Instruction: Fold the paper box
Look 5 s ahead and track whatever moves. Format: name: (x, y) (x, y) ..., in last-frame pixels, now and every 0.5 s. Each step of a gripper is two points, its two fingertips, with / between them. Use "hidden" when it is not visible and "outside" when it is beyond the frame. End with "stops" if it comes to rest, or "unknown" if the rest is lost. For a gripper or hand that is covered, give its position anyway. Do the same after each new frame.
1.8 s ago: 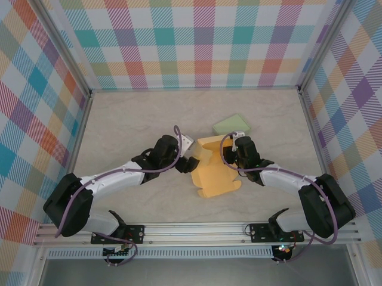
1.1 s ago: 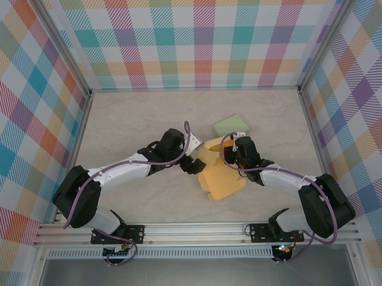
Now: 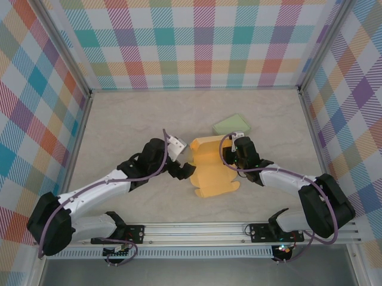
orange paper box: (214, 165) (214, 165) (211, 163) (208, 161) (203, 159) (194, 156) (187, 159) (189, 168) (190, 178) (197, 178) (200, 177)
robot's left gripper: (179, 150)/(194, 164) (180, 152)/(191, 162) (190, 147)/(198, 155) (192, 146)/(195, 148) (190, 138)/(191, 139) (181, 135)/(182, 135) (168, 135)/(178, 134) (165, 143)/(182, 143) (135, 152)/(156, 146) (131, 155)/(153, 150) (128, 156)/(150, 151)
robot's right gripper: (225, 149)/(226, 149) (225, 149)/(226, 149) (225, 149)/(226, 149) (225, 149)/(226, 149) (223, 150)/(224, 150) (214, 151)/(215, 151) (206, 152)/(207, 152) (205, 153)/(206, 153) (208, 163)/(209, 163) (209, 173)/(210, 172) (213, 167)/(214, 166)

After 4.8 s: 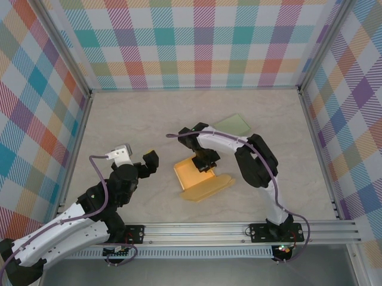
orange paper box: (201, 178) (198, 175) (195, 172) (193, 170) (193, 170) (191, 168) (192, 164) (198, 157) stops
robot's left gripper: (130, 156)/(152, 151) (127, 156)/(149, 151) (124, 158)/(144, 154) (140, 151)/(155, 151) (150, 155)/(161, 154) (153, 158)/(161, 156) (168, 174)/(175, 173) (181, 177)/(190, 178) (154, 134)/(170, 139) (179, 127)/(188, 140) (187, 136)/(189, 141)
robot's right gripper: (211, 169)/(212, 169) (208, 166)/(217, 159) (194, 146)/(212, 135) (228, 155)/(252, 152) (229, 189)/(242, 192) (213, 182)/(222, 185) (203, 154)/(211, 157) (228, 138)/(237, 142) (238, 155)/(251, 159) (226, 161)/(239, 164) (221, 159)/(232, 160)

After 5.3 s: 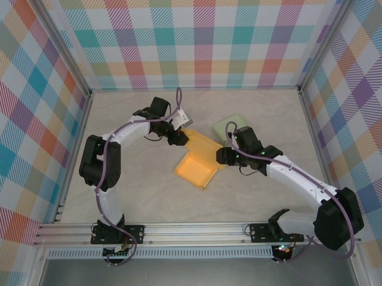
orange paper box: (201, 159) (200, 154) (197, 147) (193, 137) (191, 132) (190, 134) (188, 138) (187, 144) (184, 149) (185, 153) (186, 156)
robot's left gripper: (187, 137)/(189, 140) (188, 140)/(188, 140) (184, 130)/(184, 131) (175, 125)/(176, 125) (173, 124)/(173, 124) (173, 128)/(173, 128) (173, 132)/(173, 132) (170, 141)/(171, 141) (159, 145)/(173, 145) (144, 138)/(163, 137) (170, 135)/(180, 136)
robot's right gripper: (218, 156)/(227, 157) (220, 157)/(224, 156) (217, 136)/(218, 136) (207, 123)/(209, 123) (201, 117)/(204, 116) (199, 125)/(203, 125) (201, 132)/(203, 132) (200, 139)/(202, 139) (199, 141)/(201, 141) (199, 146)/(204, 145) (201, 149)/(206, 147)

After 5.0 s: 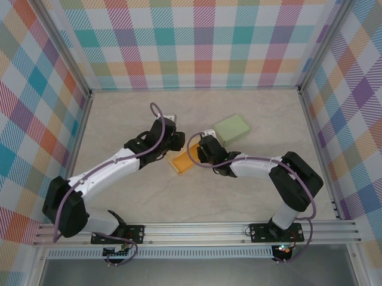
robot's left gripper: (171, 135)/(181, 136) (178, 139)/(184, 140) (180, 148)/(185, 149) (181, 152)/(186, 153) (172, 143)/(177, 144) (159, 159)/(167, 158) (163, 159)/(171, 158) (165, 152)/(175, 150) (171, 150)/(175, 149) (169, 148)/(172, 148) (166, 146)/(167, 145)
robot's right gripper: (201, 149)/(206, 147) (211, 152)/(219, 151) (215, 147)/(229, 145) (215, 146)/(229, 145) (208, 149)/(222, 146) (206, 154)/(218, 148) (206, 156)/(217, 150) (204, 154)/(213, 149) (201, 158)/(210, 155) (209, 146)/(221, 148) (196, 147)/(204, 152)

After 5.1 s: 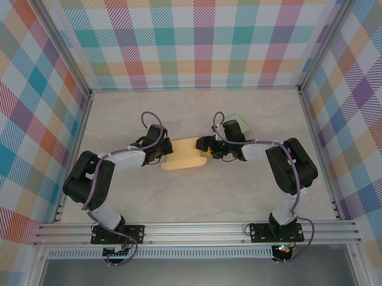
robot's left gripper: (166, 146)/(167, 145) (165, 146)/(166, 145) (159, 145)/(165, 143) (157, 151)/(166, 149) (162, 152)/(164, 151) (160, 150)/(161, 150) (159, 150)/(159, 150) (159, 150)/(160, 150) (159, 150)/(160, 150) (153, 140)/(164, 139) (174, 152)/(186, 175)
robot's right gripper: (195, 147)/(202, 152) (195, 148)/(200, 152) (196, 149)/(200, 153) (197, 150)/(202, 155) (196, 149)/(202, 154) (194, 149)/(199, 155) (188, 144)/(193, 149) (187, 146)/(192, 152) (188, 146)/(191, 150) (194, 144)/(197, 149) (201, 147)/(203, 153)

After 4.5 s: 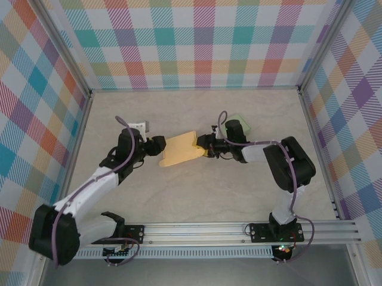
orange paper box: (181, 149) (185, 151) (188, 153) (191, 155) (192, 158) (192, 160) stops
robot's left gripper: (153, 140)/(163, 139) (174, 152)/(186, 174) (185, 150)/(192, 171) (191, 151)/(194, 164) (192, 154)/(194, 163) (189, 161)/(189, 166) (194, 160)/(195, 169) (192, 158)/(194, 175) (192, 152)/(195, 169) (187, 146)/(194, 161) (187, 148)/(194, 159)
robot's right gripper: (194, 144)/(196, 149) (201, 147)/(203, 153) (203, 150)/(205, 157) (203, 150)/(205, 157) (204, 150)/(207, 159) (208, 149)/(213, 160) (217, 150)/(224, 159) (222, 155)/(231, 162) (221, 156)/(234, 160) (214, 162)/(230, 164) (216, 156)/(227, 157)

